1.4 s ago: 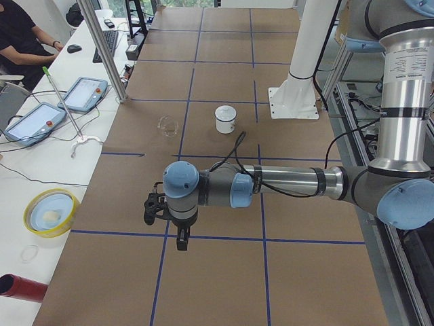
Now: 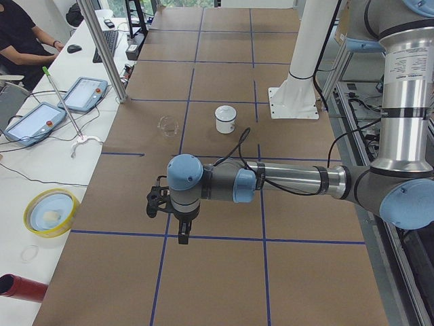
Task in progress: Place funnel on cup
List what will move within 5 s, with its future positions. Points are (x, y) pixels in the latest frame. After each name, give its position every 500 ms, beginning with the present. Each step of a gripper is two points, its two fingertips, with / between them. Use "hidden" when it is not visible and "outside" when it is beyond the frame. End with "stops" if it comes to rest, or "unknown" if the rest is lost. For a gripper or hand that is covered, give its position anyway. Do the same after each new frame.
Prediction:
white round lid: (225, 113) (225, 113) (225, 113) (225, 113) (225, 113) (225, 113) (221, 110) (217, 106) (218, 115) (224, 134) (227, 141)
robot's left gripper: (185, 234)/(189, 209) (193, 178)/(194, 159) (210, 131)/(207, 115) (225, 113)/(221, 101) (229, 114)/(226, 104) (229, 114)/(226, 106) (228, 113)/(227, 108) (222, 107)/(220, 102) (220, 110)/(218, 105) (226, 133)/(224, 128) (232, 143)/(230, 138)

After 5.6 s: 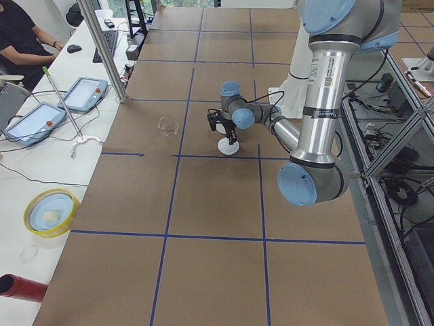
clear funnel: (168, 126) (168, 126) (168, 126) (168, 126) (168, 126) (168, 126) (168, 126) (168, 125) (168, 124) (172, 110) (197, 96)
robot's left gripper: (231, 144)/(229, 139) (228, 144)/(223, 131) (199, 136)/(190, 123) (175, 126)/(164, 112) (168, 125)/(157, 112) (166, 126)/(156, 114) (163, 123)/(156, 116) (163, 122)/(158, 117) (161, 117)/(161, 116) (166, 101)/(165, 100) (186, 91)/(185, 91)

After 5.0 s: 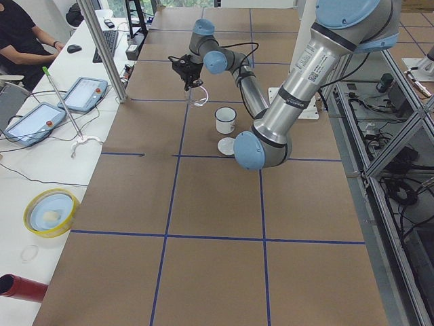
clear funnel: (197, 96) (208, 100) (218, 105) (228, 108) (227, 110) stops
robot's left gripper: (186, 91)/(185, 91) (210, 95)/(209, 95) (219, 101)/(219, 101) (221, 105)/(220, 105) (223, 107)/(222, 107) (222, 108)/(222, 107) (222, 109)/(221, 108) (222, 109)/(221, 108) (221, 109)/(213, 102) (200, 118)/(195, 107) (172, 169)/(176, 153)

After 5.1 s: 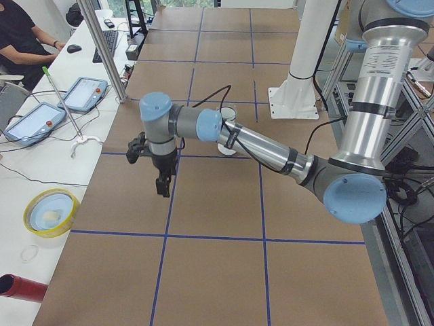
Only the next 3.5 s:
robot's left gripper: (167, 198)/(174, 177) (183, 254)/(189, 226) (185, 251)/(189, 223) (185, 244)/(190, 218) (185, 241)/(190, 216) (189, 236)/(193, 211) (187, 237)/(191, 212) (185, 239)/(190, 214)

